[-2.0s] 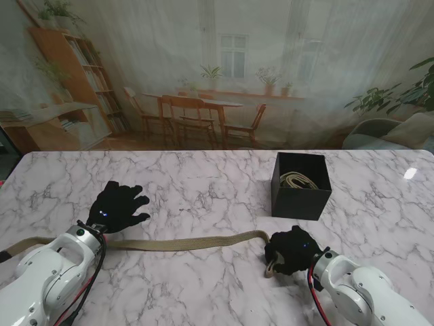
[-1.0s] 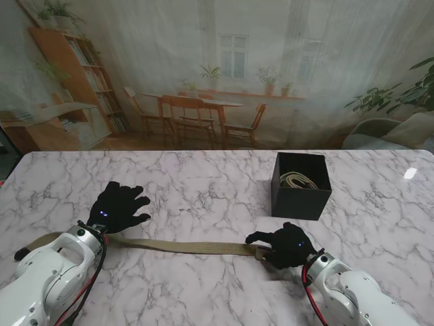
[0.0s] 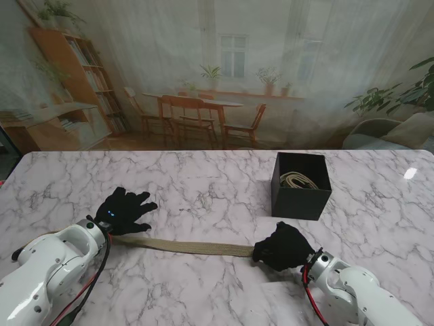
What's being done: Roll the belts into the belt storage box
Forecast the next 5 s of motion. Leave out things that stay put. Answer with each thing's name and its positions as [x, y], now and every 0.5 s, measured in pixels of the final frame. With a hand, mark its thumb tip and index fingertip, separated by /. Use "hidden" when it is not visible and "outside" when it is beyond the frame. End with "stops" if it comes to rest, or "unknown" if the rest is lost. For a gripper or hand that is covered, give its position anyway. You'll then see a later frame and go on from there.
left hand: [150, 228]/[157, 206] [134, 231]/[140, 213] [118, 235]/[123, 219] [101, 238]/[105, 226] [98, 250]/[108, 236] [100, 258]/[109, 244] [101, 259]/[104, 245] [97, 254]/[97, 241] [107, 244]/[104, 231] [141, 223]/[138, 211] [146, 226]/[143, 215]
right hand: [262, 257]/[254, 259] [262, 257]/[255, 258] [263, 257]/[256, 258] [264, 257]/[256, 257] [265, 255]/[257, 255] [267, 254]/[258, 252] [267, 253]/[258, 249] [267, 251]/[256, 243] stops

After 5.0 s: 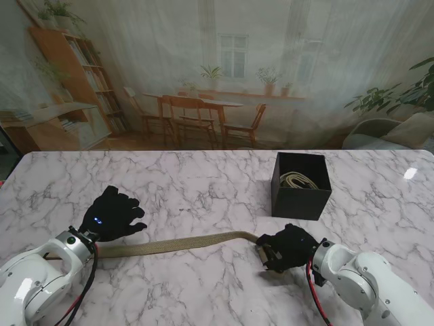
right hand: [264, 265]/[257, 243] [271, 266]/[259, 245] [281, 266]/[260, 245] [275, 262]/[262, 251] [271, 258]/[264, 248] [272, 259]/[263, 248] [279, 262]/[257, 245] [281, 251]/[264, 235] [271, 262]/[260, 242] [260, 273]/[255, 250] [255, 276]/[253, 254]

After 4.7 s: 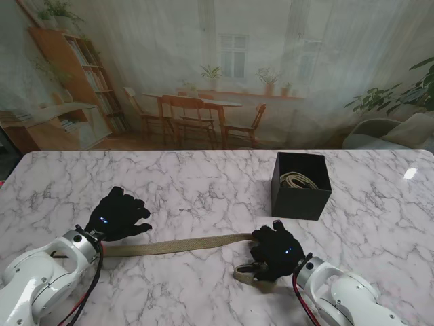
khaki woven belt: [169, 249] [169, 248] [169, 248] [170, 248] [172, 246] [172, 246] [170, 247] [167, 250] [164, 257] [165, 256] [165, 253]
left hand: [151, 228]/[149, 215] [151, 235]/[151, 219] [152, 243]/[154, 224] [152, 250]/[157, 227] [153, 255]/[158, 234] [151, 256]/[156, 234] [143, 256]/[151, 236] [134, 257]/[145, 240] [124, 265]/[136, 248] [122, 261]/[132, 244] [130, 253]/[136, 236]
right hand: [256, 277]/[253, 253] [255, 276]/[252, 254] [254, 274]/[252, 256] [253, 273]/[251, 257] [255, 268]/[250, 256] [254, 267]/[250, 255] [254, 263]/[251, 252] [253, 260]/[251, 248] [258, 256]/[257, 240] [258, 252]/[254, 235] [257, 251]/[249, 233]

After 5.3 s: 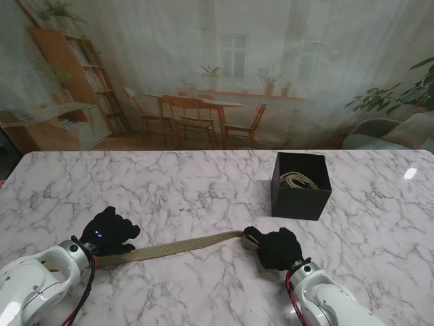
left hand: [134, 248]/[138, 232] [138, 261]/[142, 240] [132, 262]/[140, 244] [128, 264]/[133, 242] [128, 264]/[132, 243] [121, 261]/[130, 242] [120, 256]/[131, 240] [119, 253]/[130, 238] [117, 254]/[126, 242] [105, 256]/[114, 244] [108, 253]/[114, 239]
right hand: [257, 250]/[245, 232] [257, 251]/[247, 234] [256, 253]/[252, 237] [249, 253]/[254, 238] [249, 257]/[258, 242] [258, 261]/[258, 244] [259, 260]/[259, 244] [260, 259]/[260, 244] [260, 258]/[260, 243] [261, 257]/[260, 242] [259, 256]/[254, 241]

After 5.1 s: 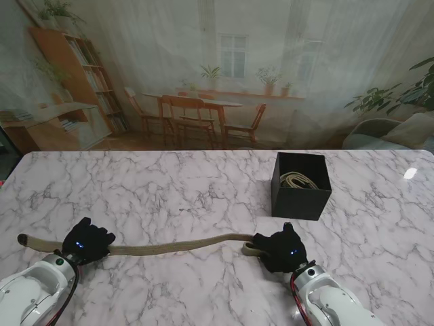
khaki woven belt: [167, 248] [166, 246] [166, 244] [168, 242] [169, 240] [170, 240] [171, 242] [172, 244] [175, 250] [176, 245] [181, 244]
left hand: [109, 253]/[114, 238] [107, 250]/[111, 236] [111, 244]/[114, 229] [125, 237]/[127, 222] [138, 232]/[140, 216] [145, 227]/[147, 211] [145, 228]/[148, 213] [146, 230]/[149, 215] [151, 229]/[153, 214] [153, 228]/[155, 213] [155, 226]/[157, 212]
right hand: [259, 255]/[253, 240] [258, 254]/[245, 242] [256, 252]/[240, 244] [251, 259]/[244, 245] [252, 266]/[248, 250] [260, 266]/[248, 256] [257, 268]/[248, 257] [255, 269]/[249, 258] [250, 263]/[243, 252] [248, 258]/[231, 247] [245, 264]/[240, 258]

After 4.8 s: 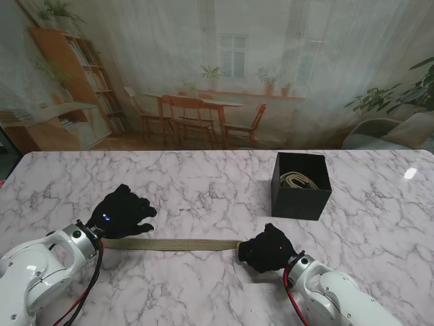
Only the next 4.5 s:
khaki woven belt: [178, 245] [184, 242] [186, 241] [185, 237] [184, 241] [186, 247] stops
left hand: [153, 228]/[155, 213] [159, 223]/[160, 210] [159, 223]/[159, 211] [159, 226]/[159, 214] [162, 230]/[163, 216] [166, 236]/[171, 219] [168, 244]/[178, 223] [170, 257]/[189, 231] [170, 251]/[181, 240] [155, 248]/[162, 241]
right hand: [247, 259]/[241, 259] [243, 271]/[239, 256] [256, 261]/[240, 254] [254, 261]/[243, 252] [251, 263]/[244, 250] [249, 268]/[246, 246] stops

